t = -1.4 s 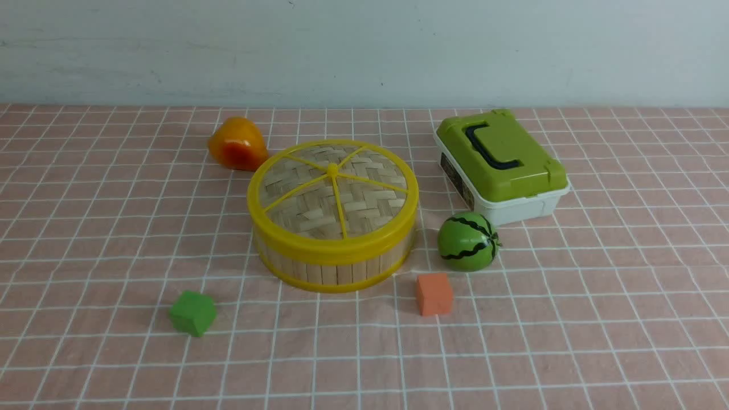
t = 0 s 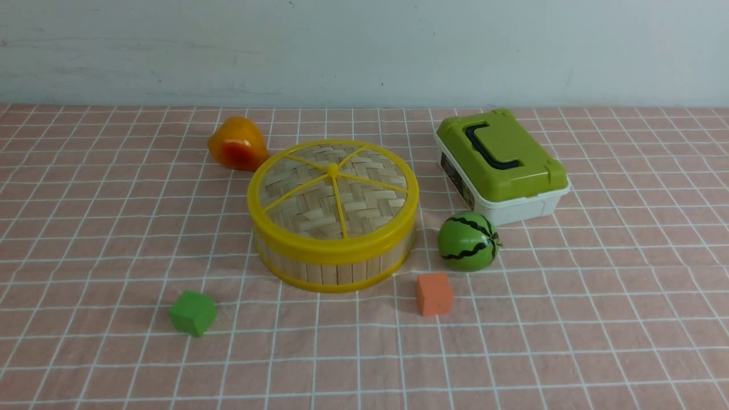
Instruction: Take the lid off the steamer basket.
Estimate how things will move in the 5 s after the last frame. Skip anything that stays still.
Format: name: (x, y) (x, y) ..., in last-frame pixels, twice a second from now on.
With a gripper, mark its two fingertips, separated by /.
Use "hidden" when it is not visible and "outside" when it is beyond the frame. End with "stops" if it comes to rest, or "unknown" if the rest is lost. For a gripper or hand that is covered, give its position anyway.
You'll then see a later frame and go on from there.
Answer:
yellow-rimmed woven steamer lid: (334, 198) (334, 198) (334, 198) (334, 198) (334, 198) (334, 198) (334, 198) (334, 198) (334, 198) (255, 55) (116, 195)
robot's left gripper: outside outside outside (12, 135)/(12, 135) (138, 178)/(138, 178) (304, 142)/(304, 142) (318, 159)/(343, 162) (326, 164)/(350, 170) (331, 167)/(340, 169) (235, 16)/(247, 18) (106, 167)/(117, 167)

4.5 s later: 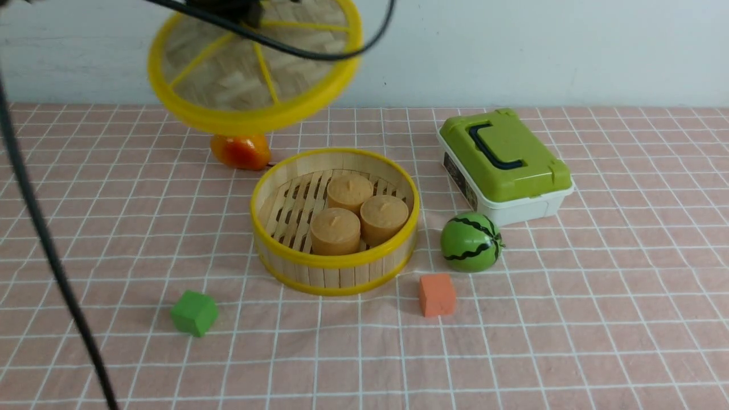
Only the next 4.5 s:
yellow-rimmed woven steamer lid: (255, 55) (116, 195) (145, 236) stops
robot's left gripper: (235, 16)/(247, 18) (106, 167)/(117, 167) (130, 203)/(158, 199) outside (34, 207)/(34, 207) (62, 341)/(62, 341) outside outside stops

